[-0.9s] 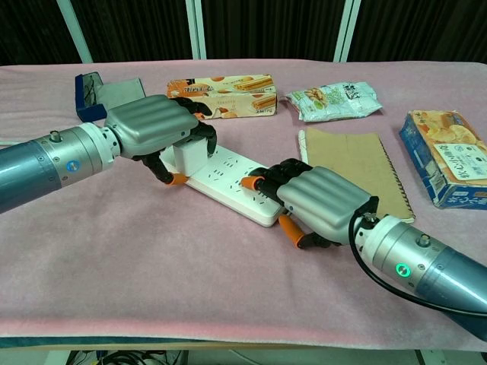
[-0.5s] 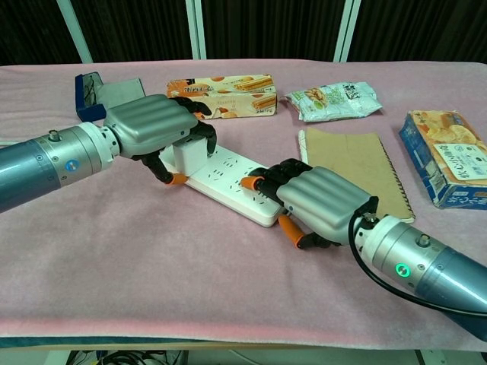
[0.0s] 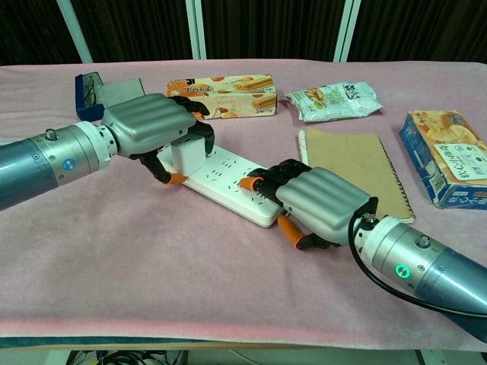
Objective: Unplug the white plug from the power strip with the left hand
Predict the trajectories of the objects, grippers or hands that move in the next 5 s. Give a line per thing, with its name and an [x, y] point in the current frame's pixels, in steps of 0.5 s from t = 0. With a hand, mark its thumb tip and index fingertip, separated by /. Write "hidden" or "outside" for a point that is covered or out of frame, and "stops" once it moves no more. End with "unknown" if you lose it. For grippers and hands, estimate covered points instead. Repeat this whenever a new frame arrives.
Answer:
white plug: [189, 154] [188, 157] [187, 156] [185, 151] [182, 145] [183, 127] [139, 126] [59, 160] [51, 175] [64, 174] [70, 173]
left robot hand: [186, 178]/[208, 154] [186, 182]/[207, 159] [185, 181]/[206, 158] [182, 175]/[204, 153] [182, 170]/[202, 145] [184, 154]/[204, 125] [139, 154]/[162, 126] [52, 185]/[85, 162] [21, 194]/[76, 162] [5, 156]/[65, 120] outside
right robot hand: [279, 217]/[240, 182] [280, 218]/[239, 184] [280, 219]/[239, 185] [278, 219]/[237, 184] [281, 220]/[239, 187] [283, 220]/[241, 187] [286, 194]/[244, 157] [338, 121]/[295, 77] [451, 84]/[412, 32] outside outside

